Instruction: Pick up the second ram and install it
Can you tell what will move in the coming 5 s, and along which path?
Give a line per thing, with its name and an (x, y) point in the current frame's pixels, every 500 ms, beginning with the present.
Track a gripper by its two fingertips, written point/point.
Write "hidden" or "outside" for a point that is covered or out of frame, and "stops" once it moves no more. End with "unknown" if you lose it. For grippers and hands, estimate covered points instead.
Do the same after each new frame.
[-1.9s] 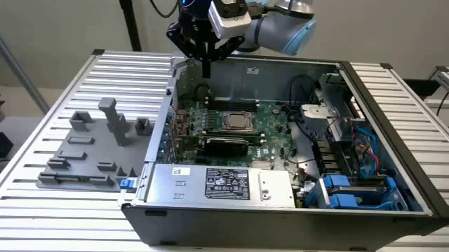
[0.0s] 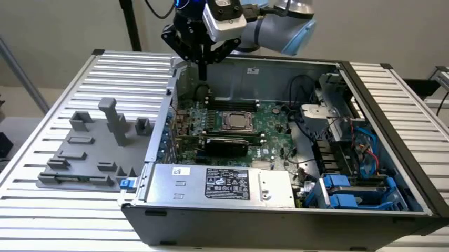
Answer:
gripper: (205, 77)/(205, 77) (196, 81)/(196, 81) (184, 84)/(184, 84) (171, 86)/(171, 86) (158, 87)/(158, 87) (145, 88)/(144, 88) (132, 89)/(131, 89) (119, 91)/(119, 91) (106, 92)/(106, 92) (93, 94)/(93, 94) (80, 97)/(80, 97)

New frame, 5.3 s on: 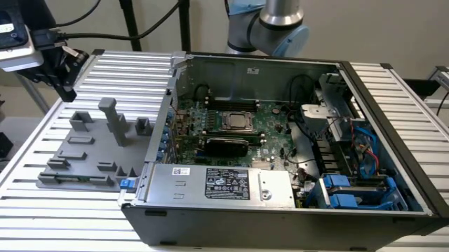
gripper: (73, 99)/(72, 99) (63, 103)/(62, 103) (56, 109)/(56, 109) (50, 114)/(50, 114) (46, 117)/(45, 117) stops

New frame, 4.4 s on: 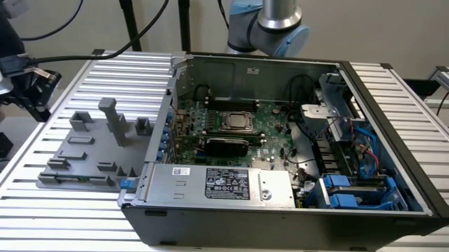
gripper: (45, 118)/(45, 118) (46, 119)/(45, 119) (46, 120)/(46, 120) (46, 122)/(46, 122) (46, 123)/(46, 123) (46, 124)/(46, 124) (46, 125)/(46, 126) (45, 127)/(45, 127) (44, 129)/(43, 129) stops

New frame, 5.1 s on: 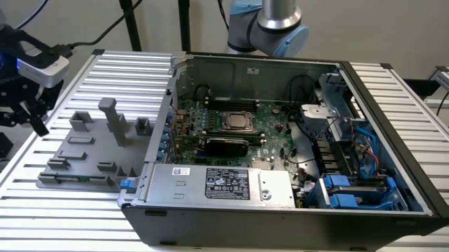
gripper: (43, 133)/(43, 133) (44, 134)/(44, 134) (45, 135)/(45, 135) (46, 136)/(46, 137) (47, 138)/(47, 138) (49, 139)/(48, 139) (50, 140)/(50, 141) stops

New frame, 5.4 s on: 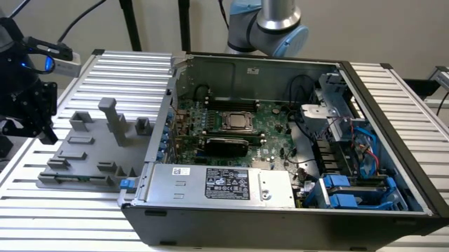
gripper: (51, 142)/(51, 142) (52, 143)/(52, 143) (55, 144)/(55, 145) (57, 146)/(57, 147) (60, 148)/(59, 150) (64, 148)/(58, 157) (65, 152)/(60, 161) (67, 156)/(62, 164) (68, 159)/(63, 168) (70, 162)/(65, 171) (72, 165)/(67, 174)

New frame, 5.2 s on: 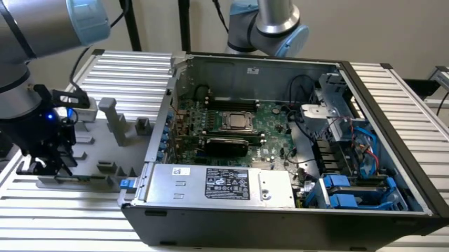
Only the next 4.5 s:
gripper: (73, 166)/(68, 175) (76, 169)/(71, 178) (78, 171)/(73, 180) (79, 173)/(75, 181) (80, 173)/(76, 182) stops

